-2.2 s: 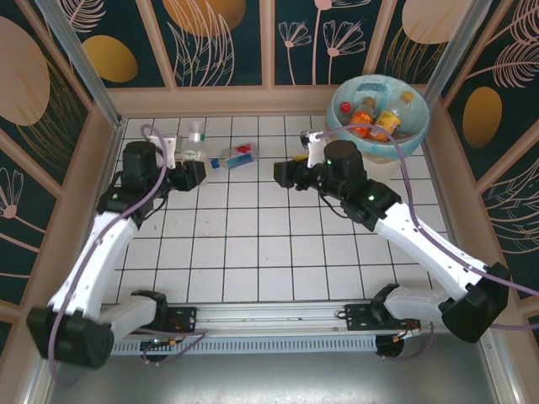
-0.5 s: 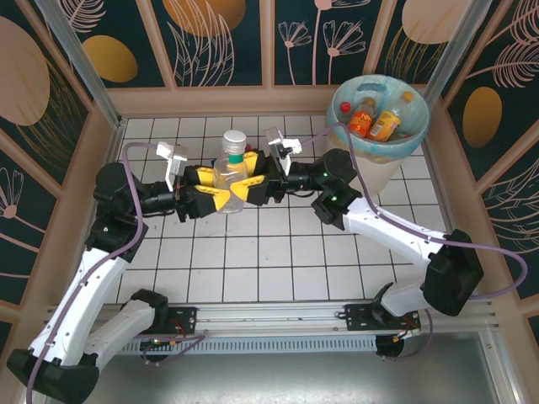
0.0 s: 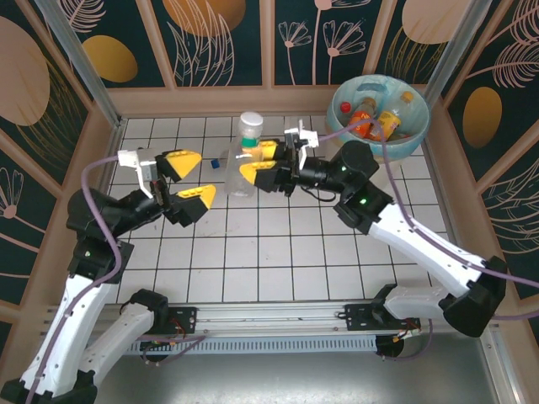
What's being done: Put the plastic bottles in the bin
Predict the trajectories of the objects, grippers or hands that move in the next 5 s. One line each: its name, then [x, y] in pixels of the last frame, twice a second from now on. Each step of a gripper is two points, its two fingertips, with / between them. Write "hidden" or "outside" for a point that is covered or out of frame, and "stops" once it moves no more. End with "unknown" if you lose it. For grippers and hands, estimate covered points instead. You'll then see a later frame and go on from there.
clear bottle with white cap: [244, 157] [376, 82] [383, 108] [382, 112] [381, 117] [378, 121] [376, 125] stops
blue-capped bottle with red and blue label: [237, 157] [237, 157] [237, 157] [237, 157] [237, 157] [237, 157] [237, 157] [234, 161] [232, 166] [233, 169] [239, 170]
robot's left gripper: [201, 156]/[214, 184] [212, 144]/[228, 157] [238, 160]/[258, 170] [233, 158]/[254, 168] [226, 163]/[252, 168] [218, 146]/[249, 150] [223, 140]/[247, 147] [227, 151]/[247, 157] [228, 167]/[243, 171] [226, 159]/[239, 162] [250, 152]/[258, 163]
robot's right gripper: [243, 166]/[245, 154] [366, 85]/[380, 85] [373, 104]/[391, 109] [372, 103]/[393, 108] [367, 114]/[384, 118] [346, 116]/[370, 115] [315, 152]/[337, 145] [311, 149]/[332, 142] [303, 154]/[324, 146] [304, 158]/[325, 150] [299, 158]/[317, 149]

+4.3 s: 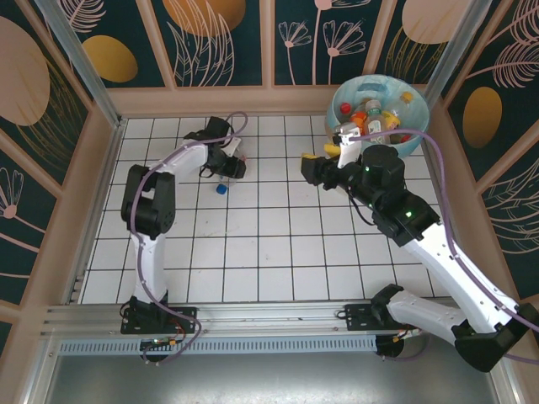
blue-capped bottle with red and blue label: [231, 169] [237, 170] [243, 170] [246, 175] [248, 182] [251, 176] [311, 132] [371, 88] [361, 94] [350, 100] [352, 104]
robot's left gripper: [227, 170]/[240, 173] [237, 149]/[249, 155] [255, 161]/[259, 174] [258, 171]/[258, 186] [259, 180]/[257, 195] [251, 167]/[254, 194] [209, 142]/[231, 165] [207, 145]/[233, 159] [205, 146]/[232, 160] stops
robot's right gripper: [303, 156]/[324, 148] [306, 159]/[325, 151] [288, 164]/[298, 151] [256, 179]/[262, 161] [243, 178]/[249, 156] [248, 169]/[253, 155] [315, 75]/[332, 68] [370, 68]/[388, 69] [355, 89]/[381, 90] [346, 88]/[362, 88] [355, 101]/[365, 101]

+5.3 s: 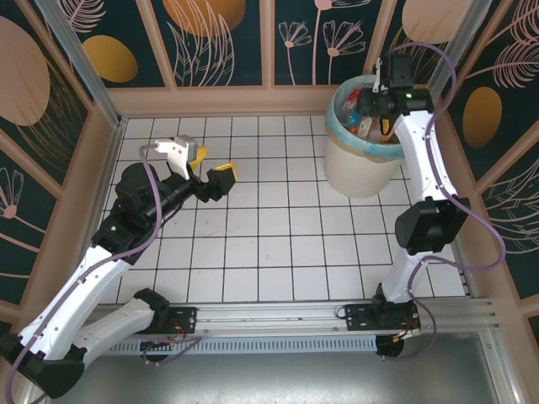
robot's left gripper: [208, 149]/[234, 163] [184, 146]/[215, 152] [158, 151]/[191, 146] [149, 156]/[183, 150] [152, 159]/[186, 152] [150, 160]/[184, 153] [137, 201]/[170, 189] [125, 207]/[156, 193] [136, 193]/[166, 187] [138, 185]/[168, 178] [144, 183]/[174, 178]
robot's right gripper: [363, 103]/[377, 104] [365, 94]/[382, 97] [361, 80]/[361, 80] [347, 101]/[347, 101] [350, 96]/[351, 96] [355, 90]/[362, 91] [396, 156]/[419, 161] [376, 199]/[397, 205] [372, 191]/[394, 195] [372, 181]/[397, 187] [372, 181]/[401, 188]

